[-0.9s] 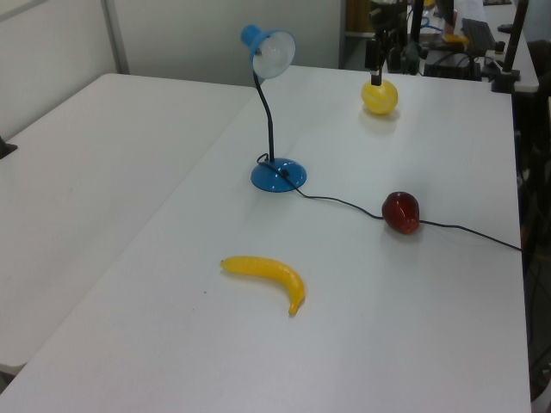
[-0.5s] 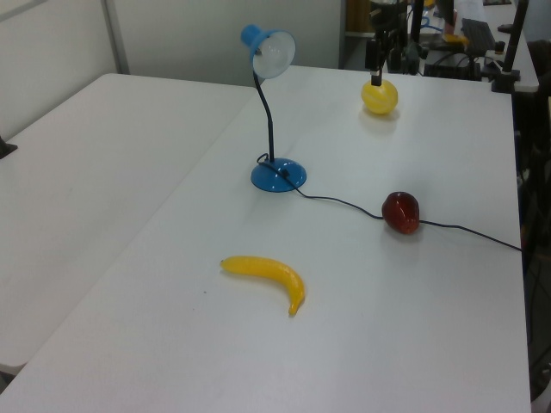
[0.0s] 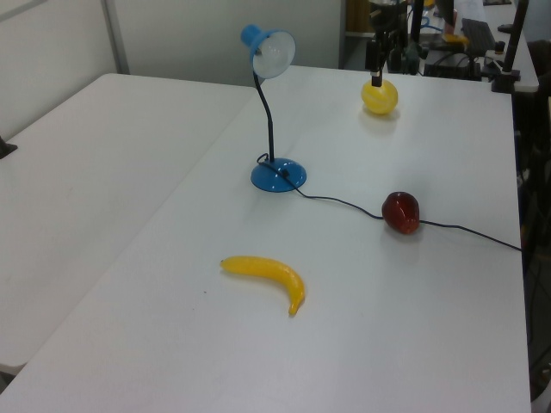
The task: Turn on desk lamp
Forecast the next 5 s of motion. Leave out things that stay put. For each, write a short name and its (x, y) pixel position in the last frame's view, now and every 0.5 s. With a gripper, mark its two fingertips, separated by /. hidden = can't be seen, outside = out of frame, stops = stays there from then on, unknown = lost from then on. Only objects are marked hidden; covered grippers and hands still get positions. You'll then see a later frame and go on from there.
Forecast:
gripper: (395, 71)/(377, 86) (396, 68)/(378, 83) (378, 81)/(357, 97) (347, 100)/(334, 108) (313, 121)/(313, 121) (295, 148)/(295, 148) (291, 161)/(291, 161) (287, 165)/(286, 165) stops

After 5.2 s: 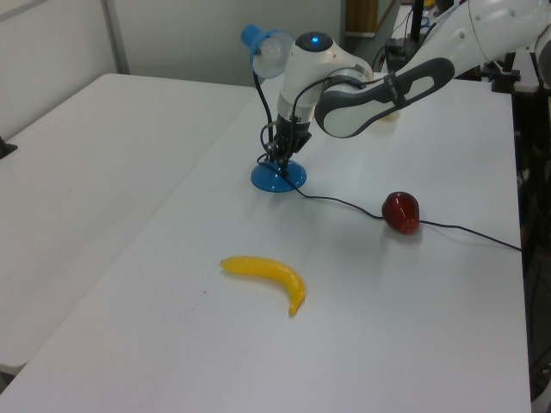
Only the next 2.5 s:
gripper: (282, 165)/(282, 165) (282, 169)/(282, 169) (282, 170)/(281, 170) (281, 169)/(281, 169) (309, 138)/(308, 138) (371, 102)/(368, 106)

